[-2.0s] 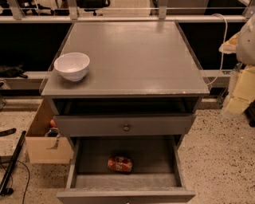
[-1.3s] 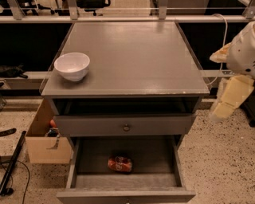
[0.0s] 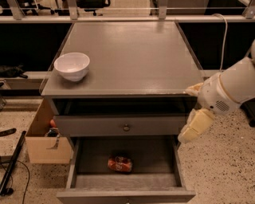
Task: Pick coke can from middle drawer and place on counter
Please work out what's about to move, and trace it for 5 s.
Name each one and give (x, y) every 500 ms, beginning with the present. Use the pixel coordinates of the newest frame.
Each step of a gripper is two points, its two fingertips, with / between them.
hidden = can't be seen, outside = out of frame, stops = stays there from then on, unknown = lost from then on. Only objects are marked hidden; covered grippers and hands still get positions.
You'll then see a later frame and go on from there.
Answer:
white gripper with yellow fingers: (184, 91)/(180, 140) (181, 113)/(172, 159) (176, 126)/(164, 170) (172, 132)/(160, 174) (162, 138)/(149, 177) (150, 146)/(137, 180) (147, 148)/(131, 181) (145, 148)/(127, 180) (145, 147)/(126, 179) (142, 147)/(123, 179) (138, 147)/(122, 178)

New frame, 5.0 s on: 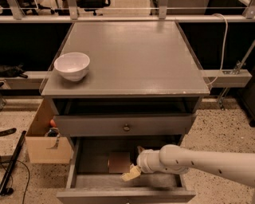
red coke can: (120, 164) (120, 164) (120, 164) (120, 164) (119, 164) (119, 164) (118, 165) (120, 164) (126, 162) (138, 159) (143, 158)
white gripper with yellow fingers: (138, 147)/(122, 178) (135, 147)/(120, 178) (133, 148)/(118, 179) (131, 149)/(117, 178) (128, 152)/(118, 175) (126, 155)/(118, 172) (124, 158)/(116, 171) (126, 157)/(118, 170) (132, 155)/(124, 169) (144, 152)/(137, 166) (148, 150)/(142, 166)

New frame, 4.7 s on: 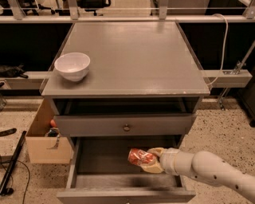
red coke can: (142, 158) (143, 158) (144, 158) (149, 143) (151, 135) (154, 125) (163, 102) (163, 81) (156, 73) (147, 64) (140, 61)
white gripper with yellow fingers: (148, 151)/(141, 166) (149, 150)/(142, 166) (149, 149)/(143, 167) (154, 131)/(147, 154) (155, 124)/(149, 147) (158, 114)/(153, 137) (167, 90)/(162, 113) (167, 71)/(162, 91) (160, 61)/(155, 82) (152, 52)/(146, 72) (147, 50)/(139, 67)

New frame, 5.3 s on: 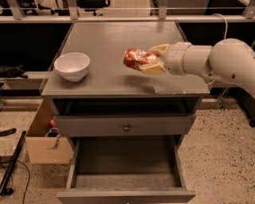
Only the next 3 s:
red coke can: (141, 61) (142, 61) (143, 63) (144, 64) (144, 62) (145, 62) (146, 67)
white gripper with yellow fingers: (148, 50)/(139, 67) (148, 51)/(140, 68) (149, 53)/(141, 70) (150, 54)/(142, 71) (150, 52)/(143, 69) (155, 47)/(143, 71) (165, 37)/(141, 82)

